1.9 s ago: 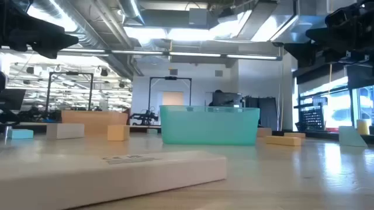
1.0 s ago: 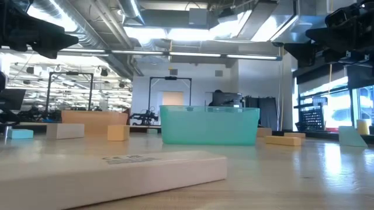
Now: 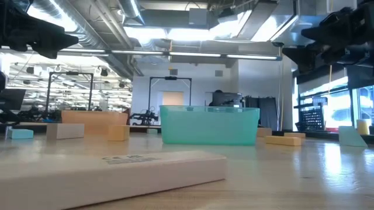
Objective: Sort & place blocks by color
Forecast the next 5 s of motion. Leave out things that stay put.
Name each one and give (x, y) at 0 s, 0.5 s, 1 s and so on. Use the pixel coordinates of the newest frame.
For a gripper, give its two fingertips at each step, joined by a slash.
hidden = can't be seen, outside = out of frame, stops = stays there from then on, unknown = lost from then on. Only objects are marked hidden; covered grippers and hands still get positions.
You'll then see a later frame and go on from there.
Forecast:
robot's left gripper: (75, 36)/(62, 29) (75, 36)/(62, 29) (75, 36)/(62, 29) (78, 39)/(68, 32) (82, 25)/(75, 19) (85, 6)/outside outside outside (92, 13)/(86, 3) (96, 12)/(90, 2) (96, 12)/(90, 2)
robot's right gripper: (301, 33)/(282, 51) (300, 29)/(282, 53) (293, 33)/(279, 56) (285, 21)/(279, 43) (282, 44)/(289, 65) (270, 79)/(283, 94) (279, 114)/(293, 121) (281, 131)/(295, 134) (277, 130)/(292, 134) (284, 149)/(297, 148) (288, 149)/(292, 148)

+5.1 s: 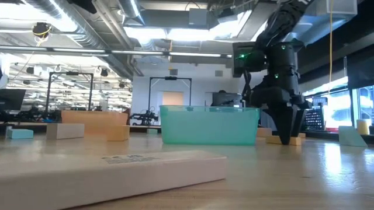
flat yellow block: (283, 141) (274, 106) (243, 111) (221, 119) (217, 137) stops
pinkish tan block: (263, 132) (263, 132) (263, 132) (263, 132) (263, 132) (263, 132) (263, 132) (263, 132) (263, 132) (263, 132) (252, 118)
robot's left gripper: (96, 12)/(90, 2) (96, 12)/(90, 2) (95, 12)/(90, 2) (95, 12)/(90, 2) (95, 12)/(90, 3) (99, 9)/outside (103, 10)/(100, 3) (106, 16)/(103, 9) stops
robot's right gripper: (287, 146)/(292, 146) (275, 107)/(279, 109) (222, 96)/(225, 100) (223, 118)/(224, 121) (222, 116)/(224, 121) (241, 75)/(247, 81) (253, 81)/(263, 81) (254, 107)/(264, 107) (257, 125)/(266, 124) (259, 137)/(266, 136) (261, 132)/(264, 131)

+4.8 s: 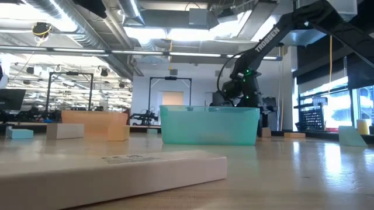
pinkish tan block: (262, 132) (236, 97) (210, 62) (193, 45) (184, 35) (178, 30) (179, 32) (178, 33) (144, 58) (123, 82) (107, 105)
robot's left gripper: (107, 17)/(105, 11) (108, 15)/(107, 9) (123, 10)/(120, 12) (147, 19)/(143, 21) (162, 13)/(159, 11) (179, 25)/(175, 21) (181, 32)/(179, 29) (177, 32)/(175, 30) (144, 55)/(145, 55) (104, 85)/(109, 86) (103, 107)/(108, 108)
robot's right gripper: (260, 137)/(264, 136) (252, 108)/(254, 108) (211, 61)/(210, 64) (195, 52)/(192, 52) (187, 43)/(184, 42) (184, 40)/(181, 39) (185, 42)/(183, 40) (186, 42)/(182, 40) (205, 59)/(203, 58) (213, 63)/(213, 64) (213, 62)/(212, 64)

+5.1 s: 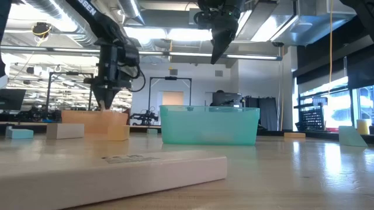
small yellow block: hidden hidden hidden hidden hidden hidden hidden hidden (229, 91) (233, 107) (237, 123)
robot's left gripper: (102, 109)/(108, 110) (107, 98)/(115, 99) (116, 65)/(123, 62) (118, 62)/(125, 59) (117, 62)/(125, 59) (117, 62)/(125, 59) (117, 62)/(125, 59) (118, 62)/(125, 59) (118, 62)/(124, 59) (118, 62)/(124, 59) (113, 64)/(118, 62)
robot's right gripper: (213, 62)/(212, 64) (216, 63)/(216, 66) (233, 89)/(239, 90) (230, 112)/(238, 113) (232, 118)/(239, 119) (233, 127)/(241, 127) (234, 136)/(239, 136) (231, 125)/(235, 126) (228, 84)/(228, 89) (220, 100)/(218, 105) (230, 122)/(227, 128)

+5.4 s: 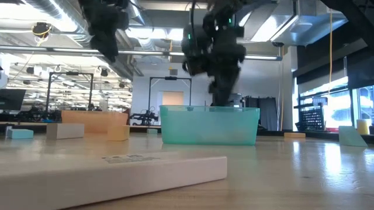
flat yellow block: (217, 137) (217, 137) (217, 137) (217, 137) (217, 137) (217, 137) (217, 137) (217, 137) (217, 137) (223, 138) (225, 139)
thick yellow block: (119, 133) (119, 133) (119, 133) (117, 133) (108, 132) (113, 131) (143, 72) (183, 76) (196, 106) (186, 126) (182, 134)
robot's left gripper: (115, 61)/(117, 55) (127, 60)/(115, 56) (128, 93)/(110, 91) (129, 118)/(108, 117) (118, 141)/(96, 142) (118, 137)/(107, 138) (153, 76)/(148, 76) (191, 84)/(190, 81) (202, 112)/(202, 110) (198, 106)/(199, 101) (118, 74)/(129, 73)
robot's right gripper: (222, 103)/(219, 112) (203, 46)/(202, 57) (221, 8)/(218, 22) (226, 4)/(222, 17) (227, 4)/(222, 16) (227, 6)/(222, 18) (230, 16)/(227, 26) (236, 32)/(238, 39) stops

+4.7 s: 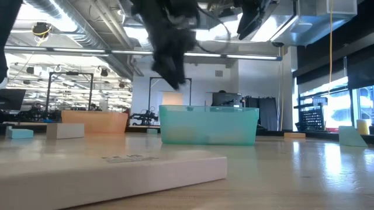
beige rectangular block: (65, 131) (65, 131) (65, 131) (65, 131) (74, 121) (100, 94) (101, 90) hidden hidden hidden hidden
robot's left gripper: (176, 87)/(181, 83) (93, 74)/(105, 76) (68, 109)/(79, 114) (61, 127)/(73, 132) (52, 134)/(59, 138) (100, 99)/(107, 101) (100, 90)/(107, 91) (93, 102)/(103, 104) (108, 97)/(117, 98) (120, 78)/(127, 77) (124, 74)/(130, 72)
robot's right gripper: (237, 34)/(239, 40) (236, 30)/(236, 37) (235, 25)/(233, 34) (237, 17)/(233, 29) (237, 17)/(232, 28) (237, 17)/(232, 28) (237, 17)/(232, 28) (237, 17)/(232, 28) (237, 17)/(233, 29) (258, 45)/(269, 54) (312, 92)/(329, 92)

